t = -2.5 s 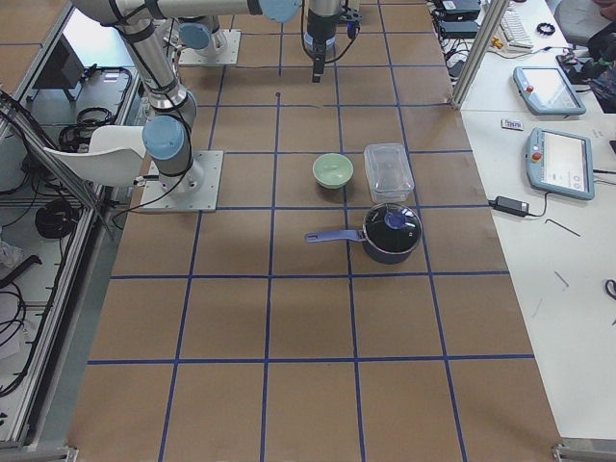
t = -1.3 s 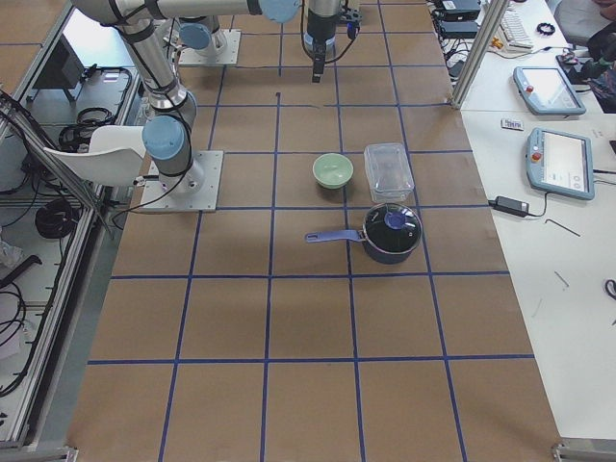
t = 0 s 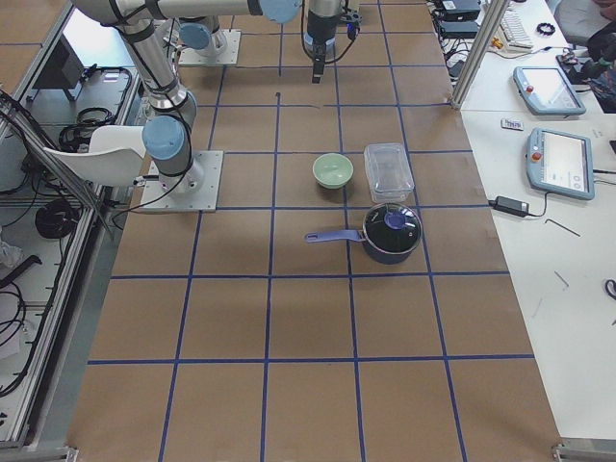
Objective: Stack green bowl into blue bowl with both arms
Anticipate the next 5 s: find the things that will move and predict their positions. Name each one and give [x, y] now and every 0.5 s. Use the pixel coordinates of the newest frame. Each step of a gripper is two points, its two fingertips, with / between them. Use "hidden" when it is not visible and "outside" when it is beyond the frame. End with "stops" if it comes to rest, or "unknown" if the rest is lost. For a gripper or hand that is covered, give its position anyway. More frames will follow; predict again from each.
blue bowl: [320, 44] [320, 44] [320, 44] [320, 44] [320, 44] [320, 43] [320, 41] [324, 47] [332, 64] hidden hidden
robot's left gripper: outside outside outside outside/[323, 0] [315, 15]/[315, 25] [316, 25]/[316, 35] [314, 34]/[314, 35] [323, 37]/[323, 37] [328, 64]/[329, 64] [341, 81]/[341, 82] [345, 86]/[345, 87]
robot's right gripper: [316, 63]/[316, 82] [318, 63]/[318, 82] [319, 63]/[319, 82] [318, 64]/[318, 83] [319, 67]/[318, 85] [324, 83]/[324, 101] [334, 108]/[334, 126] [334, 136]/[332, 154] [331, 147]/[330, 166] [330, 160]/[328, 170] [336, 162]/[336, 164]

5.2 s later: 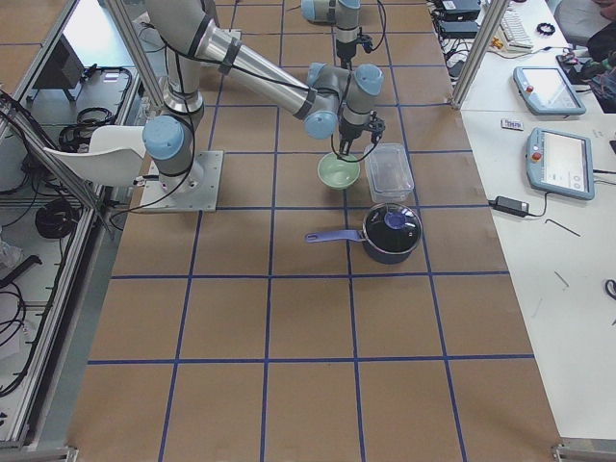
green bowl: [339, 170] [345, 149] [351, 129] [352, 110] [354, 92] [353, 86] [351, 86] [350, 87] [351, 89] stops
robot's left gripper: [345, 86]/[345, 87] [344, 89]/[344, 89] [346, 81]/[348, 86] [347, 37]/[349, 47] outside outside stops
robot's right gripper: [340, 159]/[340, 160] [351, 138]/[350, 139] [354, 120]/[354, 121] [355, 100]/[355, 101] [356, 80]/[356, 81] [357, 75]/[357, 76] [354, 76]/[354, 77] [350, 77]/[350, 78] [354, 74]/[352, 80] [363, 62]/[359, 77] [368, 59]/[362, 75]

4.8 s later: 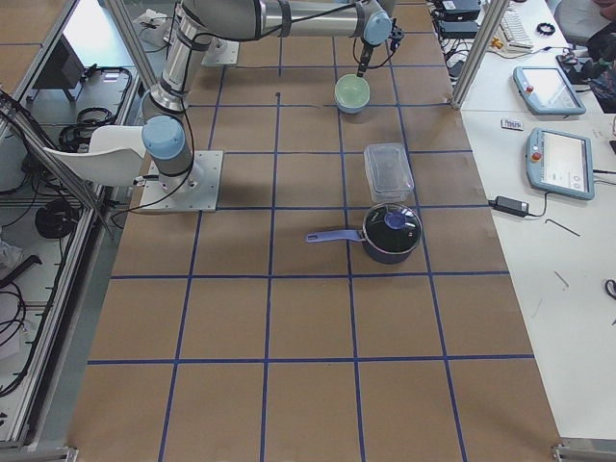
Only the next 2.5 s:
robot's right gripper: [366, 60]/[362, 76] [366, 56]/[362, 73] [361, 50]/[359, 68] [354, 52]/[354, 69] [346, 50]/[346, 66] [328, 53]/[326, 69]

